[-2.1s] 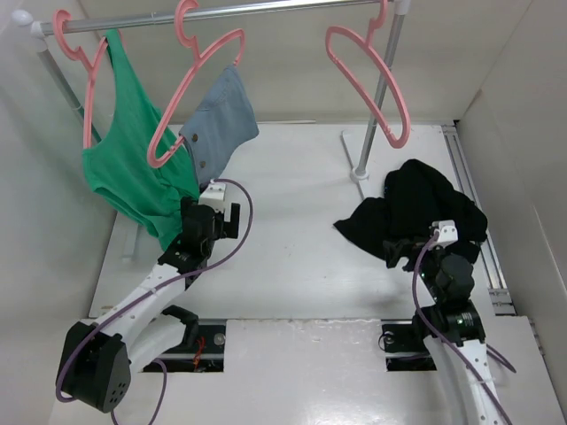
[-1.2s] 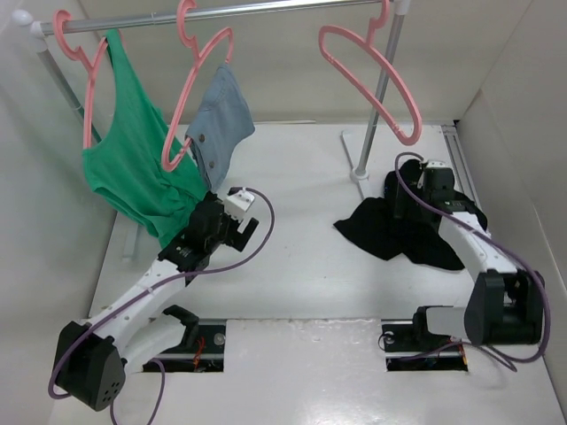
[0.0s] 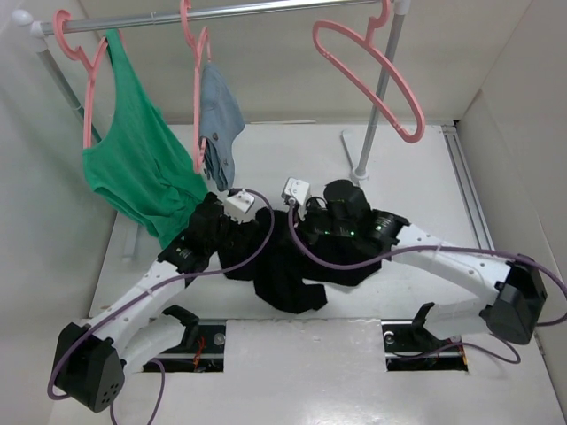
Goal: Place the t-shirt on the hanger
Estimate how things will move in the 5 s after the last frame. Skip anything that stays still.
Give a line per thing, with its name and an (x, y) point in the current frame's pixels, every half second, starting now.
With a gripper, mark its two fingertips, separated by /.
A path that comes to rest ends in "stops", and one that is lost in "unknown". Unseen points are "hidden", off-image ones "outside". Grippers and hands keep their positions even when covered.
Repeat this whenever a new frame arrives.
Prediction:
black t-shirt: (297, 252) (288, 260) (289, 259) (292, 234) (294, 239) (292, 248) stops
robot's left gripper: (218, 211)/(247, 230) (235, 223)/(252, 251) (244, 253)/(245, 258) (250, 201)/(252, 204) (252, 216)/(252, 220) (238, 251)/(228, 284) (261, 249)/(259, 282) (252, 280)/(251, 283) (252, 270)/(237, 291) (278, 233)/(279, 262) (276, 251)/(275, 273)
robot's right gripper: (278, 240)/(287, 214) (325, 240)/(343, 222) (338, 250)/(346, 245) (365, 201)/(365, 201) (389, 209)/(400, 208) (382, 238)/(403, 237) (374, 239)/(377, 239) (393, 223)/(393, 223) (386, 211)/(401, 212) (380, 212)/(397, 209) (381, 236)/(385, 235)

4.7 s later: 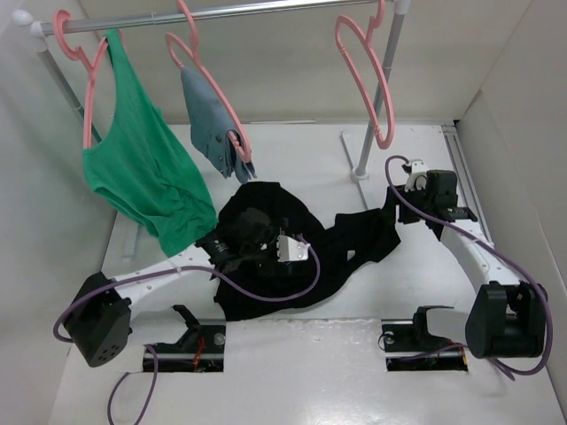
black t-shirt: (290, 249) (289, 249) (277, 243) stops
pink plastic hanger: (366, 69) (364, 66) (365, 68) (365, 68) (365, 68) (364, 67) (365, 68) (366, 62) (357, 60) (347, 83) (360, 136)
robot's left gripper: (281, 233)/(282, 262) (276, 255)/(275, 271) (278, 254)/(277, 272) (275, 247)/(277, 273) (262, 226)/(275, 248) (261, 230)/(275, 252) (261, 230)/(274, 253) (261, 229)/(274, 252) (262, 229)/(273, 249) (281, 221)/(290, 241) (298, 203)/(308, 217)
robot's right gripper: (379, 214)/(398, 211) (375, 234)/(375, 234) (307, 175)/(309, 173) (316, 196)/(335, 180) (319, 232)/(338, 205) (298, 201)/(314, 157) (346, 69)/(388, 51) (365, 70)/(384, 64) (368, 67)/(369, 66) (365, 83)/(366, 82) (369, 168)/(370, 167)

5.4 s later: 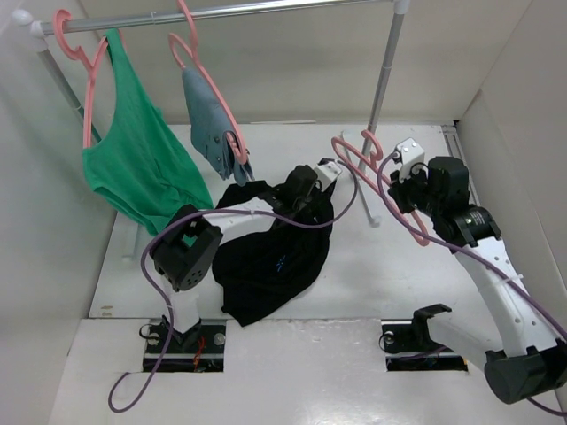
black t-shirt: (273, 242) (273, 242) (273, 242) (273, 242) (273, 241) (274, 240) (274, 240) (275, 239) (276, 234) (284, 210) (284, 207)
pink plastic hanger: (379, 182) (382, 183) (387, 183) (389, 181) (387, 186) (377, 210) (371, 221) (369, 210) (365, 205) (367, 182) (358, 181)
robot's left gripper: (304, 186)/(314, 195) (294, 189)/(303, 197) (294, 187)/(303, 198) (303, 187)/(309, 197) (303, 195)/(304, 196) (304, 182)/(305, 184) (307, 186)/(308, 187) (312, 179)/(313, 180) (320, 170)/(321, 171) (339, 147)/(340, 149) (347, 153)/(348, 156)
robot's right gripper: (389, 189)/(391, 188) (393, 186)/(394, 185) (394, 190)/(395, 190) (397, 185)/(398, 185) (394, 185)/(395, 184) (391, 214)/(392, 213) (381, 220)/(382, 220) (378, 213)/(379, 212) (376, 205)/(376, 204) (382, 179)/(384, 179) (373, 172)/(374, 171)

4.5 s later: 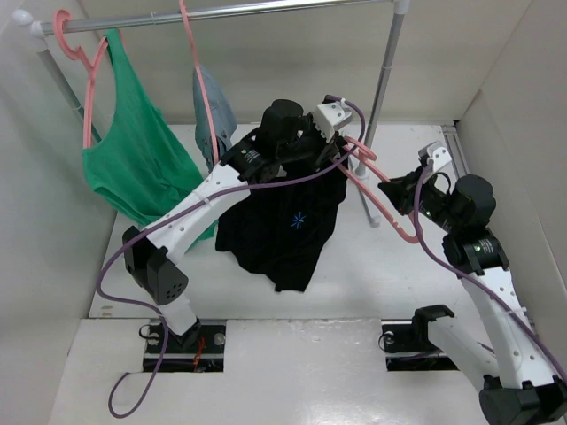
pink plastic hanger: (368, 182) (358, 181) (348, 180) (342, 183) (340, 185) (336, 185) (337, 179) (339, 170) (333, 142) (334, 138) (334, 146)
robot's left gripper: (338, 148)/(339, 149) (347, 153)/(348, 156) (317, 145)/(324, 170) (305, 138)/(309, 169) (309, 167)/(309, 170) (304, 171)/(305, 174) (298, 162)/(299, 173) (296, 172)/(297, 175) (293, 165)/(294, 167) stops
robot's right gripper: (381, 180)/(382, 180) (373, 173)/(374, 172) (365, 176)/(366, 175) (356, 186)/(357, 185) (356, 187)/(357, 186) (355, 187)/(356, 185) (355, 183)/(355, 182) (356, 172)/(372, 150) (350, 168)/(378, 148) (311, 186)/(332, 182) (315, 184)/(316, 184)

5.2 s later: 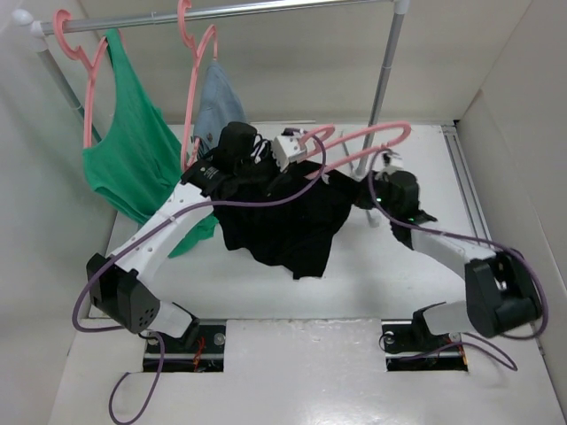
black t-shirt: (283, 210) (305, 216) (315, 216) (320, 214) (321, 214) (316, 218) (315, 220) (315, 218) (321, 216) (339, 212) (352, 175)
pink plastic hanger: (334, 154) (329, 173) (328, 179) (328, 179) (329, 180) (328, 188) (330, 192) (334, 187) (354, 182) (373, 172) (376, 115)
robot's left gripper: (290, 174)/(291, 177) (276, 191)/(277, 194) (276, 188)/(276, 191) (275, 183)/(275, 186) (269, 179)/(269, 182) (280, 198)/(280, 200) (285, 202)/(285, 205) (286, 197)/(286, 200) (288, 185)/(288, 187) (278, 154)/(283, 171) (273, 133)/(291, 170)
robot's right gripper: (345, 189)/(346, 189) (383, 191)/(384, 191) (395, 186)/(396, 186) (403, 169)/(403, 169) (394, 171)/(395, 171) (368, 175)/(369, 175) (365, 186)/(379, 162) (341, 198)/(348, 175) (350, 189)/(350, 188) (382, 185)/(382, 184) (394, 122)/(395, 121)

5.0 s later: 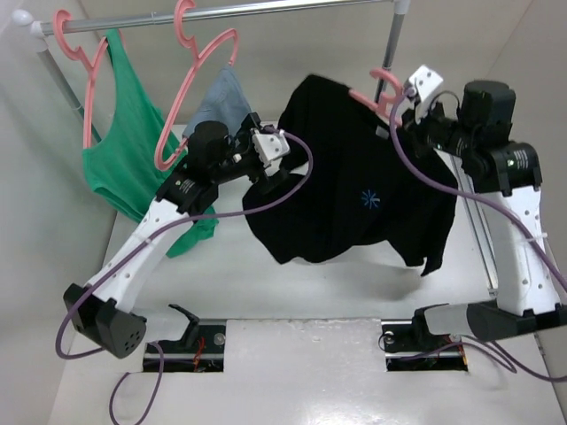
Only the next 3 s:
black t-shirt: (353, 179) (347, 137) (339, 101) (345, 108) (351, 114) stops
pink plastic hanger: (377, 120) (368, 70) (357, 27) (360, 37) (364, 46) stops
robot's left gripper: (272, 133)/(290, 170) (275, 141)/(292, 177) (272, 141)/(290, 177) (270, 151)/(288, 186) (268, 164)/(286, 197) (230, 213)/(256, 232) (221, 216)/(250, 231)
robot's right gripper: (394, 129)/(395, 128) (391, 52)/(393, 51) (367, 49)/(368, 48) (355, 79)/(389, 62) (411, 124)/(458, 102) (381, 229)/(412, 222) (393, 219)/(425, 221)

